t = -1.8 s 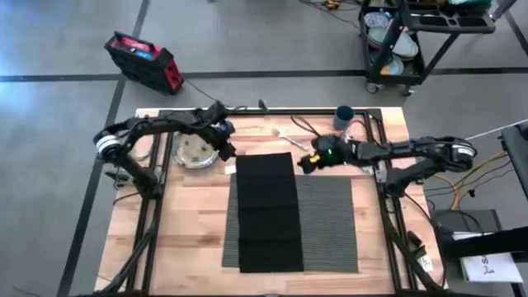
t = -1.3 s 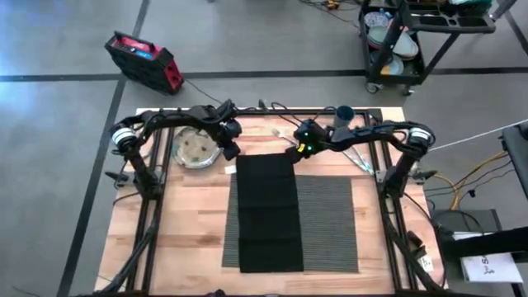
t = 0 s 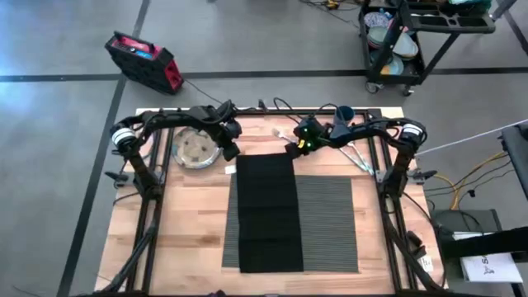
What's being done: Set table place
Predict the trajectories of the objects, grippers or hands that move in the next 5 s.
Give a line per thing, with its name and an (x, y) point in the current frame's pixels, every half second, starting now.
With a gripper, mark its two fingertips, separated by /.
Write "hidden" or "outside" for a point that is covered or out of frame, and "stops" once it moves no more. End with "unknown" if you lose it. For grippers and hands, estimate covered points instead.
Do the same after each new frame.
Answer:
left gripper: (229, 161)/(240, 153) (230, 163)/(242, 154) (231, 163)/(242, 155) (233, 167)/(243, 159) (233, 163)/(238, 161) (230, 164)/(237, 160) (234, 164)/(240, 161) (236, 165)/(242, 162) (238, 168)/(243, 165) stops
right gripper: (285, 147)/(291, 159) (285, 147)/(291, 159) (285, 147)/(291, 159) (285, 148)/(291, 159) (288, 149)/(291, 156) (292, 153)/(295, 159) stops

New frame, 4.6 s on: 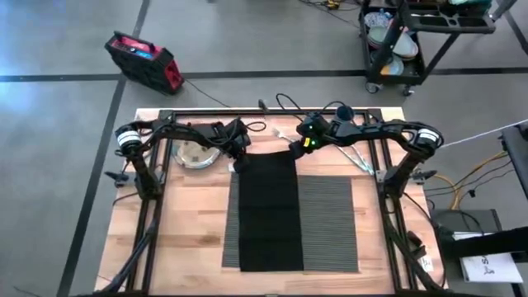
left gripper: (239, 172)/(244, 170) (237, 168)/(242, 167) (235, 168)/(240, 165) (234, 178)/(239, 175) (233, 190)/(239, 188) (233, 190)/(239, 188) (234, 186)/(240, 184) (235, 182)/(241, 181) (237, 171)/(242, 169) (236, 167)/(242, 165) (235, 165)/(241, 163)
right gripper: (291, 153)/(295, 158) (291, 153)/(295, 158) (293, 153)/(297, 158) (294, 161)/(302, 168) (295, 170)/(307, 180) (295, 170)/(308, 180) (294, 166)/(306, 178) (294, 163)/(305, 176) (290, 156)/(297, 166) (289, 154)/(295, 162) (289, 152)/(294, 160)

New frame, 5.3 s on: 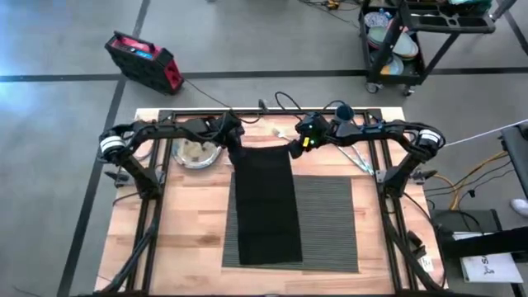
left gripper: (234, 164)/(240, 162) (233, 160)/(243, 156) (235, 159)/(249, 155) (236, 159)/(251, 154) (236, 159)/(251, 154) (236, 159)/(251, 154) (237, 159)/(252, 154) (238, 160)/(252, 155) (241, 161)/(254, 155) (243, 162)/(255, 156) (242, 178)/(253, 174)
right gripper: (289, 151)/(293, 158) (287, 152)/(294, 162) (288, 155)/(295, 166) (288, 157)/(297, 168) (287, 159)/(296, 169) (286, 160)/(294, 171) (284, 162)/(293, 173) (283, 164)/(292, 175) (282, 167)/(292, 179) (280, 169)/(291, 182) (284, 178)/(295, 191)

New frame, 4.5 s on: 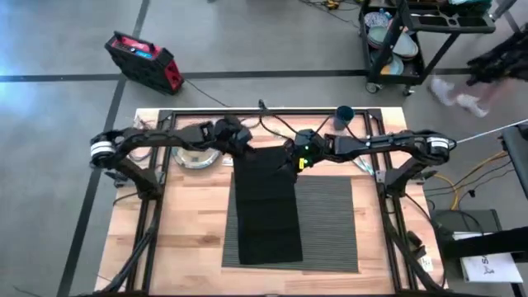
left gripper: (243, 162)/(255, 156) (242, 178)/(253, 174) (240, 194)/(252, 191) (238, 210)/(250, 209) (245, 193)/(255, 189) (241, 184)/(253, 181) (239, 185)/(250, 182) (238, 188)/(248, 186) (238, 192)/(248, 190) (239, 198)/(248, 196) (239, 202)/(248, 200)
right gripper: (280, 169)/(291, 182) (284, 178)/(295, 191) (288, 187)/(298, 199) (292, 196)/(301, 208) (293, 213)/(302, 225) (293, 218)/(302, 231) (293, 223)/(303, 235) (294, 225)/(303, 237) (293, 224)/(302, 236) (291, 221)/(300, 233) (292, 218)/(301, 229)

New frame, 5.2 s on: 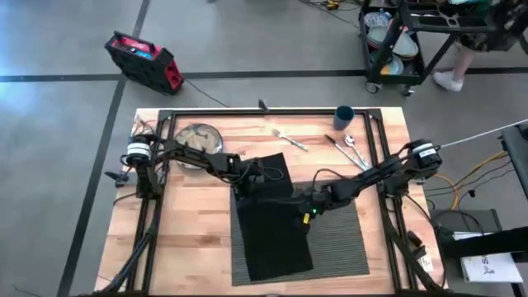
black cloth napkin: (269, 217) (265, 214) (262, 205) stops
gray striped placemat: (296, 232) (290, 229) (287, 219) stops
right gripper: (295, 224)/(304, 234) (291, 224)/(299, 236) (287, 213)/(295, 224) (287, 202)/(295, 213) (295, 195)/(307, 204) (292, 191)/(301, 201) (288, 188)/(296, 199) stops

